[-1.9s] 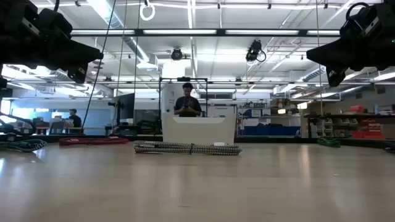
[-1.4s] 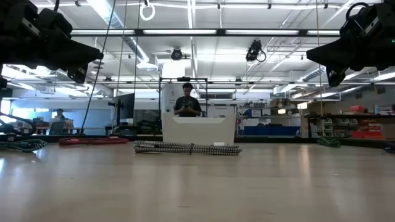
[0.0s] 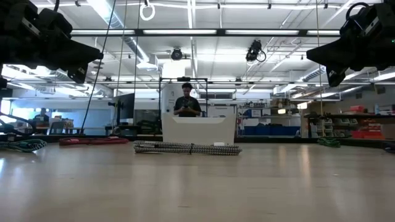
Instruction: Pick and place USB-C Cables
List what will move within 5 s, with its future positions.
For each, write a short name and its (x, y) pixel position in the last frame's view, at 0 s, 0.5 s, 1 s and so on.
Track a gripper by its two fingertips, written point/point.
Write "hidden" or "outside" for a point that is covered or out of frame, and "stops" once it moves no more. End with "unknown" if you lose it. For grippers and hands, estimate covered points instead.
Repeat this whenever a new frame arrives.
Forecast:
black-and-white braided cable: (187, 149) (187, 149) (187, 149) (187, 149) (187, 149) (182, 148) (176, 148) (176, 143) (187, 130) (197, 116) (203, 109)
robot's right gripper: (306, 55)/(305, 57) (306, 55)/(305, 57) (303, 33)/(303, 35) (289, 19)/(288, 21) (227, 17)/(227, 19) (202, 92)/(199, 96) (197, 148)/(193, 147) (192, 161)/(191, 159) (200, 78)/(200, 81) (215, 76)/(215, 76) (203, 123)/(204, 123)

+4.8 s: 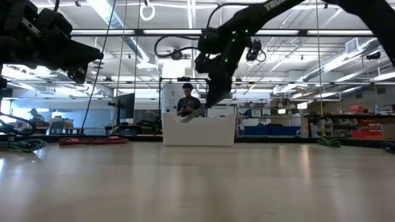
dark blue cable: (391, 149) (391, 149) (391, 149) (391, 149) (391, 149) (391, 149) (391, 149) (378, 140) (346, 120) (314, 100) (206, 66)
white plastic bin: (199, 130) (193, 130) (188, 130) (185, 130) stops
robot's right gripper: (206, 108)/(206, 108) (191, 124)/(191, 124) (186, 119)/(187, 119) (189, 112)/(191, 112) (195, 51)/(196, 55) (279, 55)/(280, 61) (382, 112)/outside outside outside (313, 104)/(314, 105) (197, 60)/(198, 60)

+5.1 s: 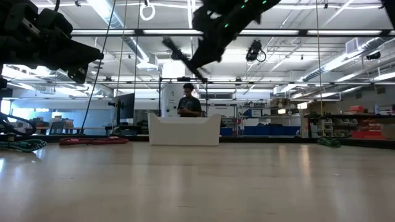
dark blue cable: (185, 60) (175, 114) (184, 126) hidden hidden hidden hidden hidden hidden hidden hidden
robot's left gripper: (101, 57)/(99, 55) (101, 56)/(99, 54) (101, 56)/(99, 54) (101, 56)/(99, 54) (101, 56)/(99, 54) (101, 56)/(99, 54) (98, 2)/outside outside (101, 25)/(101, 23) (41, 99)/(16, 89) (32, 137)/(8, 137)
robot's right gripper: (187, 69)/(187, 69) (182, 124)/(182, 123) (197, 140)/(197, 139) (199, 139)/(199, 136) (185, 83)/(188, 85) (209, 55)/(213, 62) (261, 18)/(267, 30) (281, 34)/(284, 42) (309, 60)/(307, 64) (315, 70)/(312, 74) (317, 66)/(316, 71)

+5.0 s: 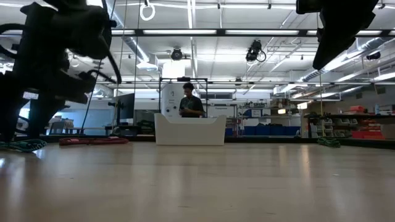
teal braided cable: (19, 146) (14, 146) (155, 70) (197, 82) hidden hidden hidden hidden hidden hidden hidden
robot's left gripper: (29, 138)/(5, 139) (4, 148)/(1, 148) (164, 68)/(163, 68) (214, 66)/(215, 66) (201, 117)/(201, 117) (193, 128)/(193, 129) (197, 132)/(199, 134) (195, 97)/(199, 97) (195, 36)/(197, 30) (116, 27)/(110, 17) (39, 103)/(44, 105)
robot's right gripper: (318, 66)/(316, 71) (318, 63)/(317, 68) (309, 22)/(310, 30) (304, 16)/(306, 24) (301, 17)/(304, 25) (301, 16)/(304, 25) (300, 16)/(303, 24) (301, 17)/(304, 25) (297, 21)/(300, 28) (290, 35)/(294, 40) (294, 37)/(296, 41)

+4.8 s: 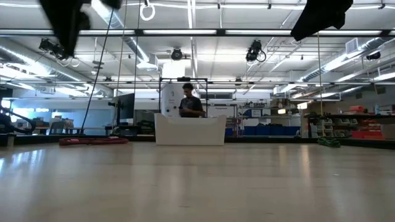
red cable: (94, 141) (94, 141) (94, 141) (91, 141) (121, 90) (181, 93) (196, 114) (196, 113) (192, 123) hidden hidden
robot's left gripper: (68, 57)/(64, 51) (49, 126)/(62, 130) (84, 133)/(99, 135) (89, 144)/(93, 145) (96, 91)/(96, 91) (196, 83)/(197, 83) (191, 123)/(191, 123) (195, 110)/(195, 110) (186, 129)/(186, 129) (188, 133)/(189, 134) (199, 83)/(203, 79)
robot's right gripper: (292, 37)/(295, 41) (293, 36)/(295, 41) (291, 32)/(293, 38) (288, 29)/(291, 36) (286, 30)/(289, 35) (282, 31)/(285, 36) (279, 25)/(282, 32) (278, 25)/(281, 31) (277, 25)/(281, 32) (276, 27)/(280, 33) (279, 28)/(282, 35)

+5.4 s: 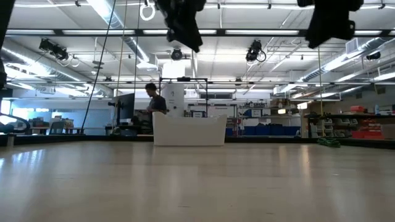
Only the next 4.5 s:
green cable: (329, 142) (329, 142) (329, 142) (322, 142) (269, 109) (206, 67) (188, 108) (188, 125) hidden hidden
robot's left gripper: (197, 50)/(200, 45) (179, 38)/(182, 31) (180, 27)/(183, 18) (181, 27)/(185, 17) (141, 36)/(146, 28) (117, 33)/(123, 28) (120, 24)/(125, 18) (124, 22)/(130, 15) stops
robot's right gripper: (307, 41)/(309, 49) (333, 112)/(344, 112) (324, 131)/(341, 131) (322, 150)/(332, 149) (302, 127)/(303, 127) (210, 71)/(210, 71) (194, 117)/(194, 116) (188, 131)/(187, 130) (185, 105)/(186, 100) (196, 46)/(198, 49)

